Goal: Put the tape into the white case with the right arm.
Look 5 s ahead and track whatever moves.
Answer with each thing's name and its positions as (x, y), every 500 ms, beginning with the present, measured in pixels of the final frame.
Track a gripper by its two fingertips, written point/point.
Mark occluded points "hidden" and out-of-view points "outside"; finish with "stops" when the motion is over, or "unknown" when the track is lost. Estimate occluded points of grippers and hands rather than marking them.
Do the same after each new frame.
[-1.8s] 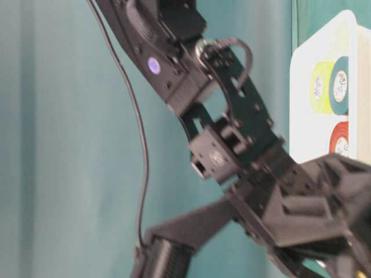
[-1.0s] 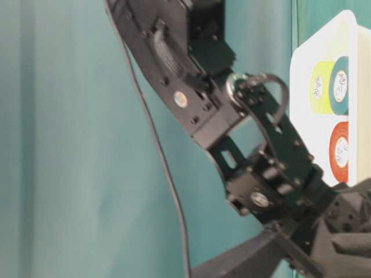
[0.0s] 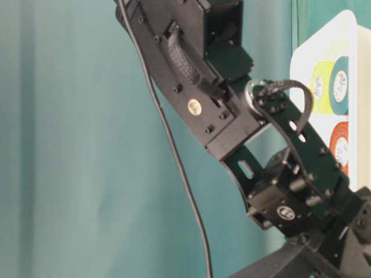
white tape roll: hidden hidden hidden hidden hidden (281, 222) (283, 214) (286, 200) (297, 194) (314, 194) (324, 194)
robot's right gripper: outside outside outside outside (301, 277)/(297, 272) (278, 235)/(276, 230) (286, 206)/(283, 202) (286, 205)/(283, 201) (297, 216)/(278, 189) (299, 173)/(280, 152) (297, 81)/(279, 73)

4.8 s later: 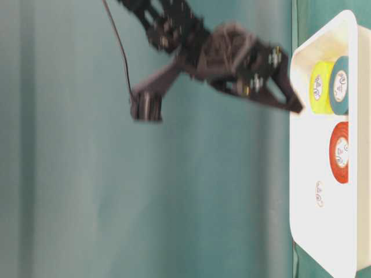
robot's right gripper: (297, 112)/(278, 99) (300, 36)/(282, 34) outside outside outside outside outside outside outside/(352, 46) outside/(370, 53) outside

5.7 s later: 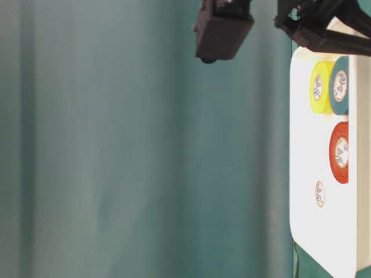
black tape roll: hidden hidden hidden hidden (340, 93) (332, 155) (318, 162) (290, 140) (288, 133) (318, 137) (326, 138)
robot's right gripper: outside outside outside outside/(367, 66) (349, 84)/(344, 86) (341, 167)/(337, 166) (327, 166)/(324, 165) (292, 145)/(290, 144) (296, 141)/(294, 139) (307, 144)/(288, 128) (308, 74)/(289, 66)

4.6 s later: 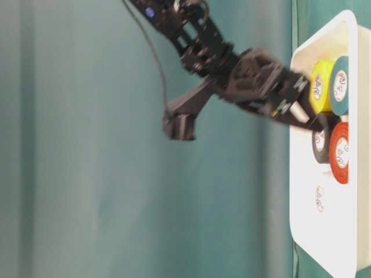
robot's right gripper: (317, 134)/(297, 119) (304, 55)/(285, 48) outside outside outside outside outside outside outside outside outside

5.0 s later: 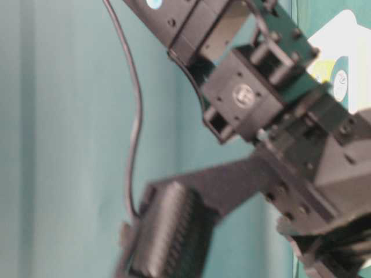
blue tape roll: hidden hidden hidden hidden hidden hidden hidden hidden (322, 236) (308, 222) (305, 216)
robot's right gripper: outside outside outside outside outside outside outside (366, 267)/(361, 261) (310, 229)/(307, 224) (291, 214)/(289, 209) (282, 199)/(280, 195)

